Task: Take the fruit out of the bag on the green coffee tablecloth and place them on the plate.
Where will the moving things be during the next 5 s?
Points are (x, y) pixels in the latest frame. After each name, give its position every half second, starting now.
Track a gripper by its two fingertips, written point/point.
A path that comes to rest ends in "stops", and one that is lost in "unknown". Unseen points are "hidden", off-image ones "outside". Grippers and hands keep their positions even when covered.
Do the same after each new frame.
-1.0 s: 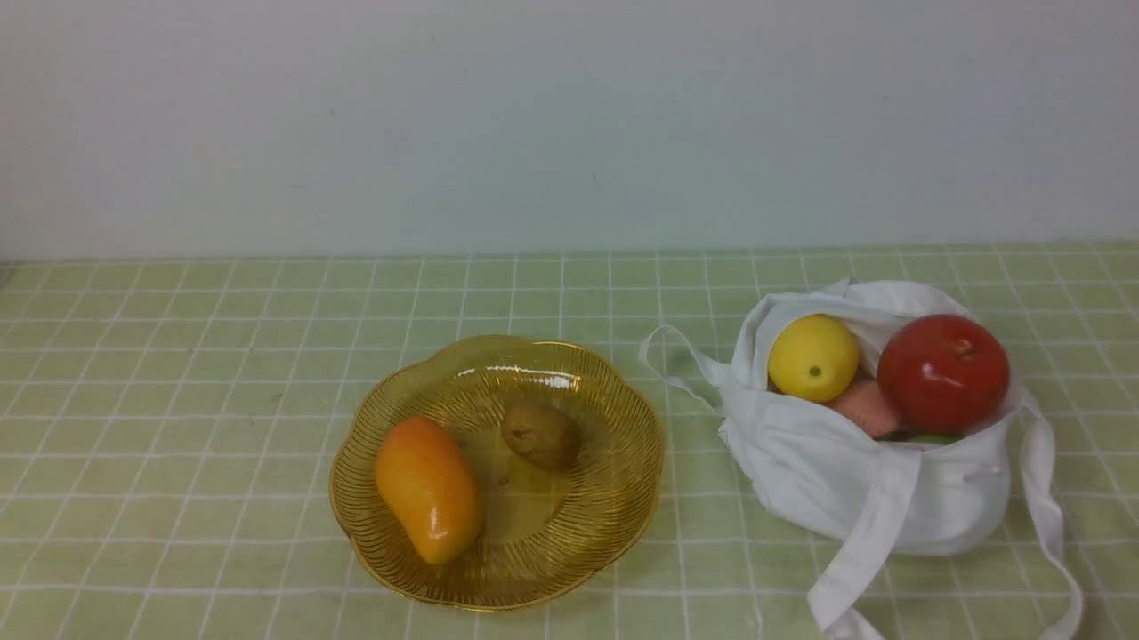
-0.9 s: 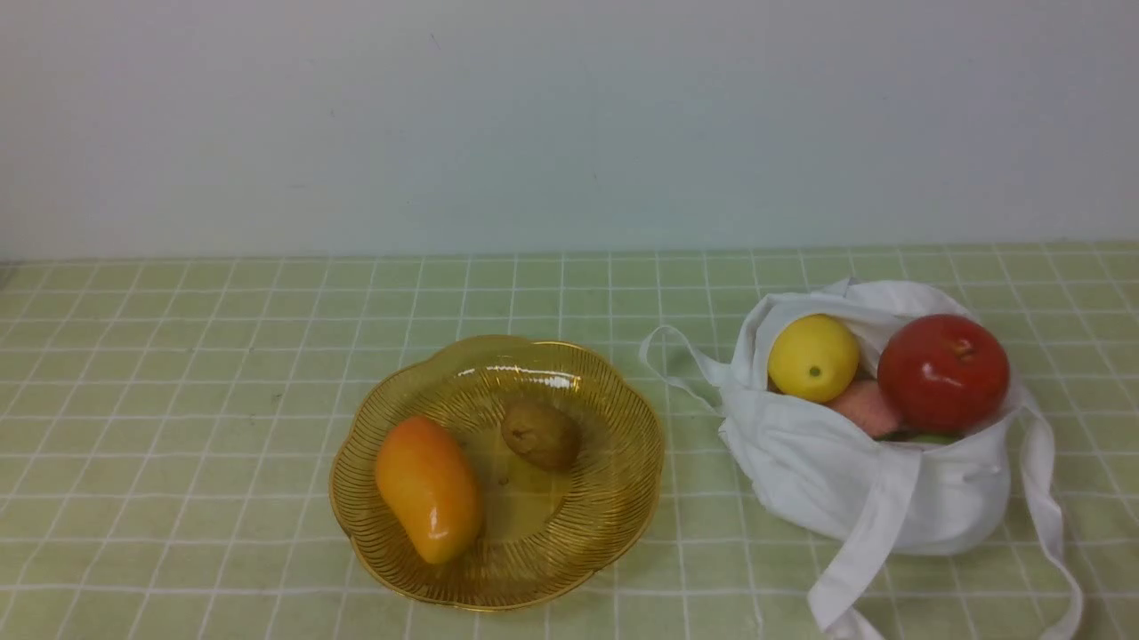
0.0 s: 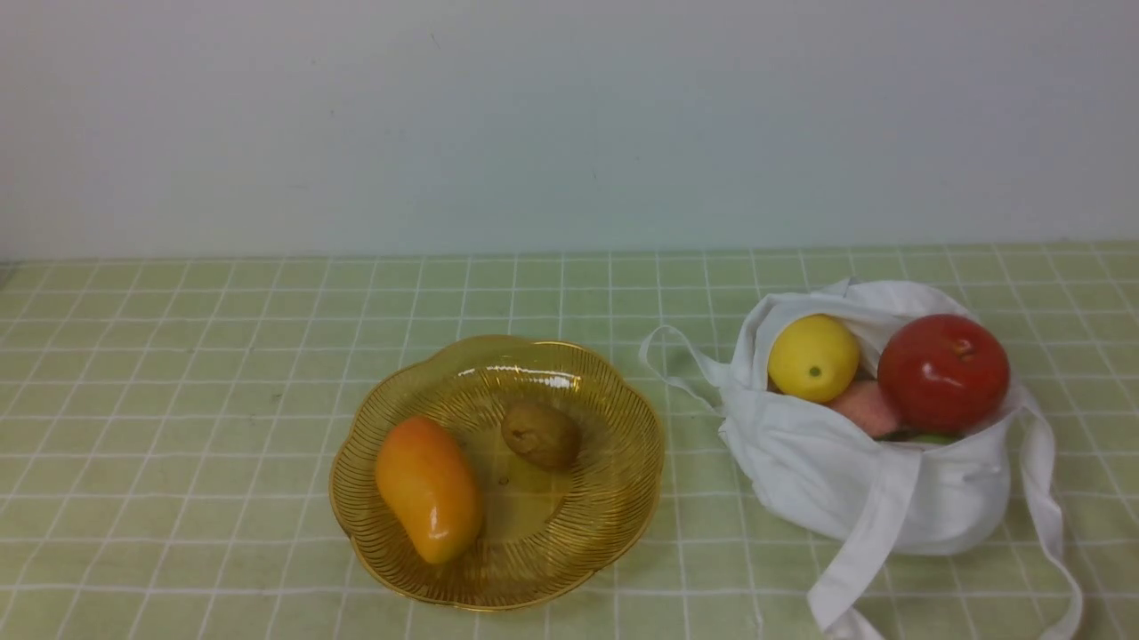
red apple: (943, 375) (943, 375) (943, 375) (943, 375) (943, 375) (943, 375) (941, 374) (932, 364) (921, 333) (681, 370) (559, 492)
robot's right gripper: outside outside outside (1136, 299)/(1137, 299) (977, 311)/(1053, 324) (919, 337)/(1015, 355) (895, 328)/(991, 327) (889, 342)/(975, 343) (883, 315)/(964, 318) (640, 309)/(712, 298) (521, 465)/(592, 443)

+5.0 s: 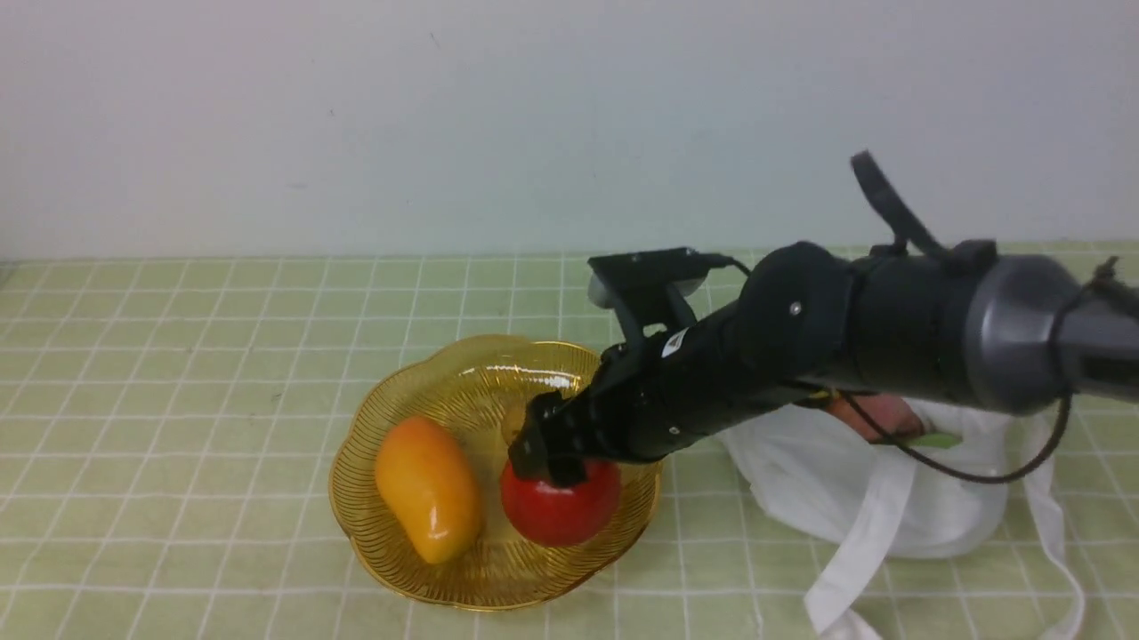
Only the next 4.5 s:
red apple: (561, 491) (535, 514) stops
robot's right gripper: (520, 458)/(591, 436) (509, 466)/(591, 439) (773, 211)/(776, 210) outside outside outside outside outside stops

